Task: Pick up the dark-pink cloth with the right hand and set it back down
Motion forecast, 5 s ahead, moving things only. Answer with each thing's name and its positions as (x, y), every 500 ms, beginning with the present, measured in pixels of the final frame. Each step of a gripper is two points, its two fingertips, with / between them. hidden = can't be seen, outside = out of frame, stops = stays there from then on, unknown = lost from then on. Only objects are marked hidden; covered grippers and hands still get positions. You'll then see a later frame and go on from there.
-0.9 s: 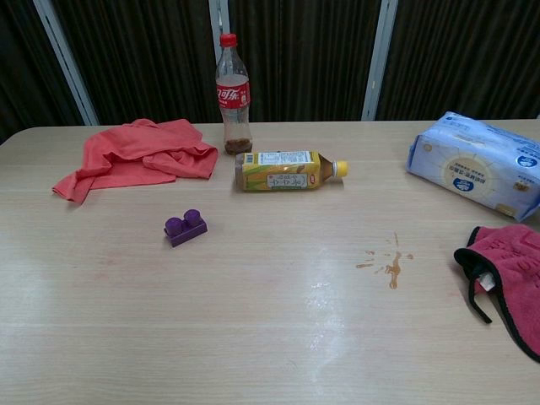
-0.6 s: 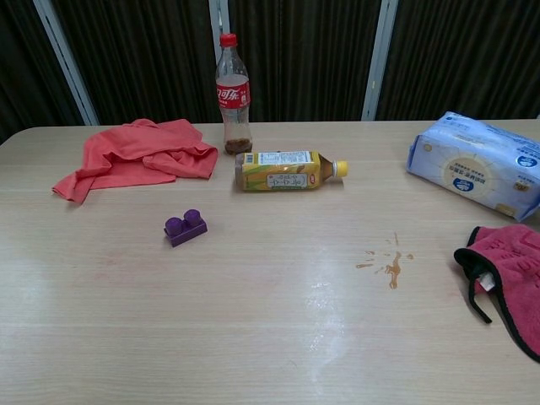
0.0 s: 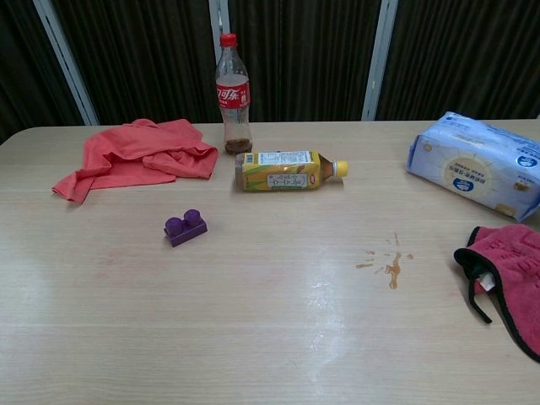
dark-pink cloth with black trim: (516, 280) (516, 280) (516, 280) (516, 279) (492, 278) (421, 275) (339, 268) (381, 263) (477, 236) (415, 253) (356, 274)
right gripper with orange fingertips: outside outside (518, 216)/(538, 274) (509, 228)/(532, 277) (485, 238)/(499, 270) (418, 238)/(423, 259) (337, 233)/(342, 253) (381, 232)/(387, 253) (474, 201)/(478, 220) (412, 217)/(416, 238) (354, 235)/(359, 257)

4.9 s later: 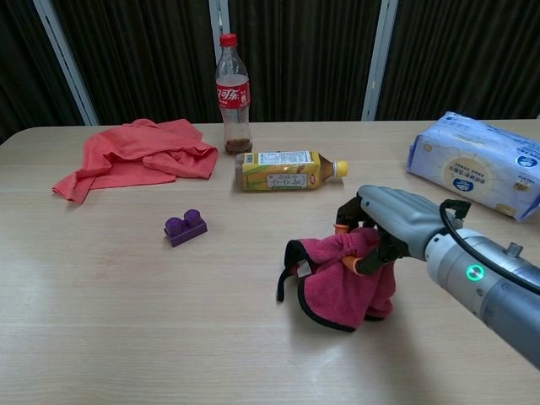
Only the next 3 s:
dark-pink cloth with black trim: (343, 277) (412, 262) (474, 231) (531, 208) (511, 262) stops
right gripper with orange fingertips: (340, 237)/(345, 260) (411, 224)/(415, 245) outside outside (530, 137)/(538, 181) outside outside

